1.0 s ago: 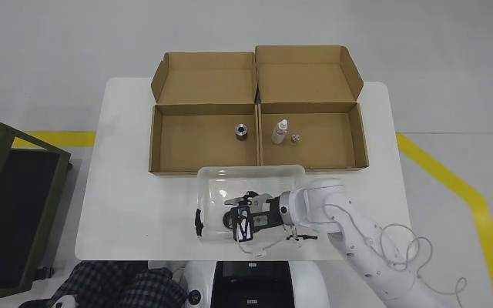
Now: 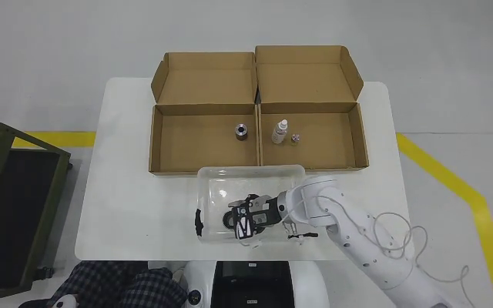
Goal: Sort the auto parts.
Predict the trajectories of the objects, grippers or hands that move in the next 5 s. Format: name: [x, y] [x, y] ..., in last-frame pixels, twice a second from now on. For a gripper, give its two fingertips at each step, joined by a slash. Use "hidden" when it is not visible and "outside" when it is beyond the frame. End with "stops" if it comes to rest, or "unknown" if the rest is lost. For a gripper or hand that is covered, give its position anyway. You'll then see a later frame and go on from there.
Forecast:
black cylindrical sleeve: [232, 220] [232, 220] [232, 220] [230, 219] [228, 218] [230, 206] [233, 197] [238, 188] [242, 181] [240, 176] [229, 149]
robot's right gripper: [236, 232]/[232, 205] [235, 232]/[231, 204] [232, 236]/[227, 205] [229, 234]/[224, 209] [228, 230]/[223, 207] [229, 219]/[226, 194] [229, 213]/[227, 186] [233, 202]/[232, 173] [237, 196]/[237, 167] [234, 191]/[235, 162] [223, 164]/[227, 138]

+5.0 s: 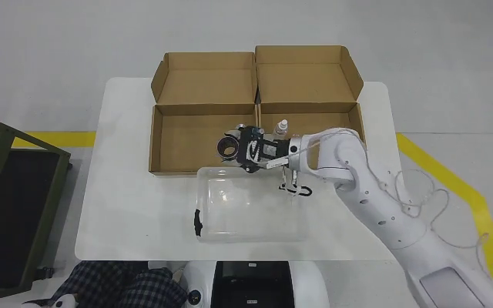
robot's right gripper: [223, 164]/[227, 138] [225, 151]/[231, 130] [227, 151]/[234, 132] [229, 157]/[234, 138] [230, 158]/[235, 139] [230, 158]/[235, 139] [227, 158]/[233, 137] [218, 156]/[224, 129] [246, 150]/[260, 114] [301, 150]/[336, 105] [328, 161]/[369, 122]

